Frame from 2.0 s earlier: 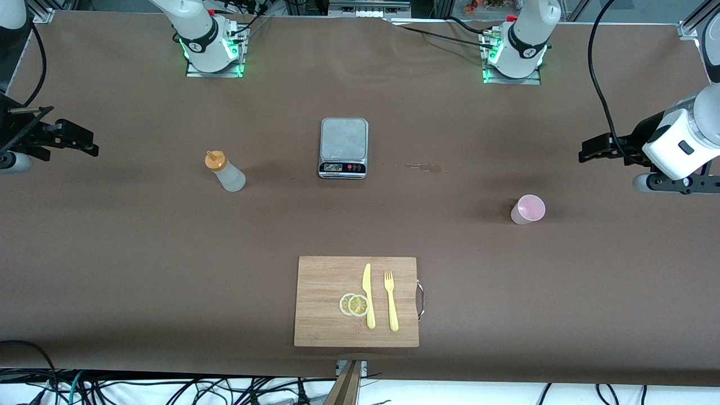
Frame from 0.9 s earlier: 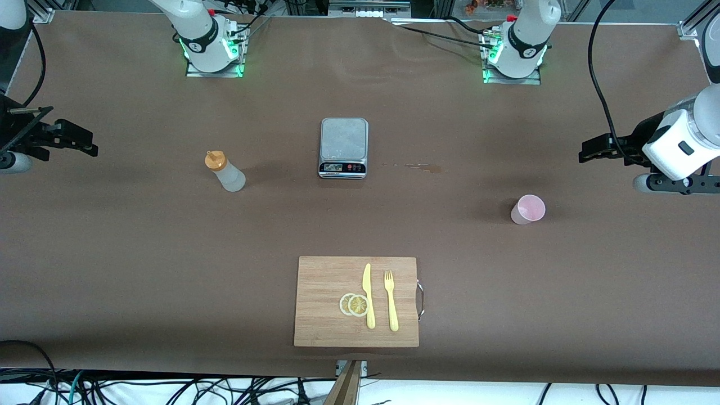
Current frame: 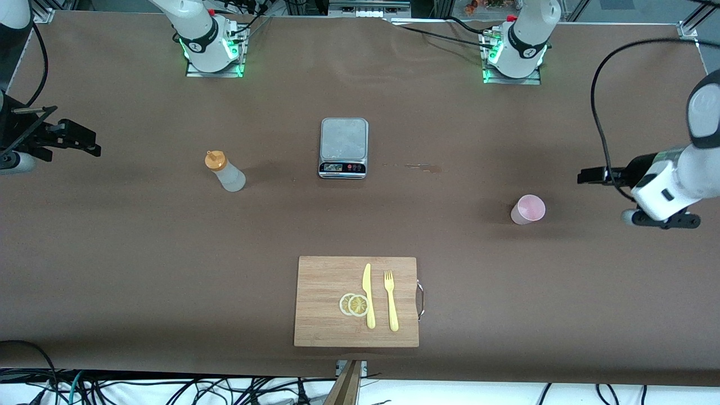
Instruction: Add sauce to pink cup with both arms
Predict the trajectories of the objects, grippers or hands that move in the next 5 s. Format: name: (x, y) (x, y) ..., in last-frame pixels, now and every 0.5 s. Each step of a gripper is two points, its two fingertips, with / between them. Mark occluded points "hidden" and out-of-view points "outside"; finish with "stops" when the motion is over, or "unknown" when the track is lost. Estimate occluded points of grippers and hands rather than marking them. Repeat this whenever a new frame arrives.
pink cup: (528, 209) (528, 209) (528, 209) (528, 209) (527, 209) (526, 212) (519, 220) (431, 193) (381, 163) (354, 142) (346, 138)
robot's left gripper: (580, 179)/(618, 181) (567, 208)/(601, 209) (552, 218)/(583, 218) (539, 217)/(569, 217) (530, 213)/(554, 213) (540, 214)/(541, 214) (535, 222)/(536, 222) (446, 194)/(447, 194) (392, 159)/(393, 159) (361, 136)/(362, 136) (356, 132)/(357, 133)

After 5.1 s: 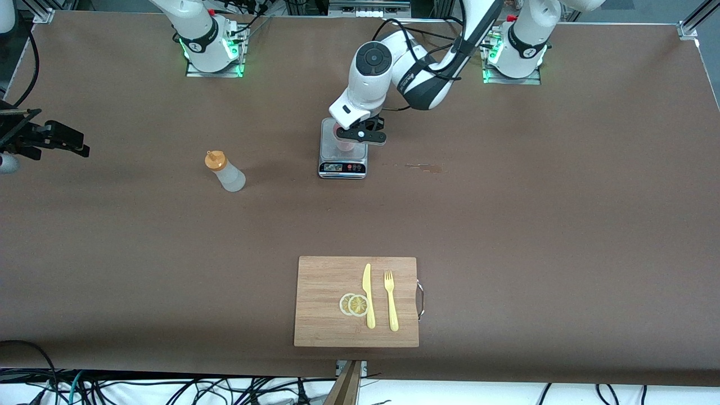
robot's left gripper: (356, 133)/(357, 133) (352, 133)/(356, 133) (355, 138)/(383, 140) (414, 162)/(454, 163) (547, 166)/(588, 167) (611, 154)/(656, 159) (611, 149)/(655, 155) stops
robot's right gripper: (40, 155)/(85, 153) (40, 156)/(85, 154) (34, 163)/(79, 161) (56, 170)/(101, 158) (98, 181)/(128, 149) (122, 196)/(134, 159) (167, 203)/(167, 169) (204, 187)/(202, 158) (215, 178)/(214, 150) (225, 180)/(225, 151) (235, 182)/(236, 156)

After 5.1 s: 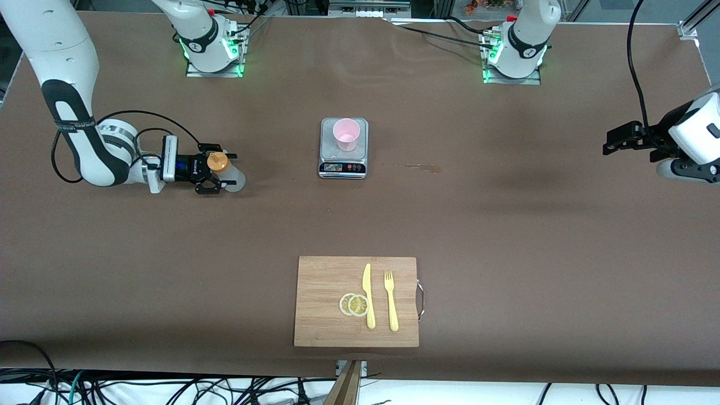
sauce bottle with orange cap: (226, 173) (228, 175) (236, 172) (257, 159) (283, 137) (286, 118) (290, 105) (290, 105) (296, 107) stops
robot's right gripper: (236, 181)/(237, 157) (239, 186)/(239, 175) (251, 185)/(252, 177) (270, 168)/(271, 161) (291, 146)/(292, 139) (301, 125)/(303, 118) (295, 120)/(298, 114) (296, 120)/(298, 114) (303, 123)/(306, 117) stops

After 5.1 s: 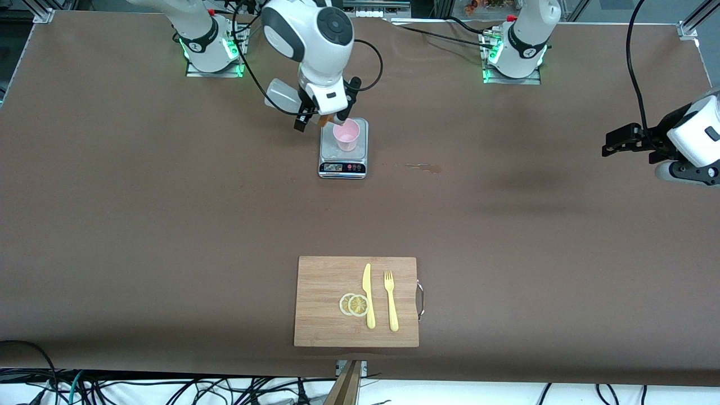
sauce bottle with orange cap: (296, 104) (275, 120) (254, 137) (225, 158) (183, 174) (181, 182) (189, 184) (196, 185) stops
robot's right gripper: (304, 122)/(306, 115) (284, 128)/(288, 121) (267, 147)/(270, 138) (239, 170)/(240, 161) (201, 180)/(201, 172) (200, 184)/(199, 176) (208, 182)/(207, 176) (216, 180)/(215, 174) (214, 190)/(211, 168) (188, 198)/(184, 170) (130, 192)/(126, 160)

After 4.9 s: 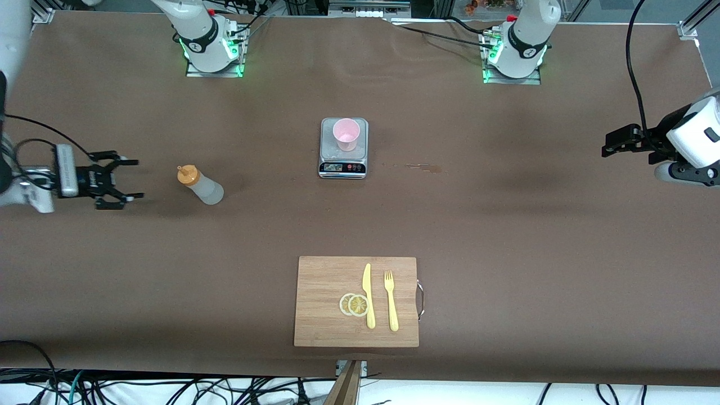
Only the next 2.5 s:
robot's right gripper: (145, 193)/(140, 163) (93, 181)/(96, 144) (73, 155)/(97, 120) (74, 138)/(112, 117) (70, 124)/(114, 108) (58, 116)/(105, 103)

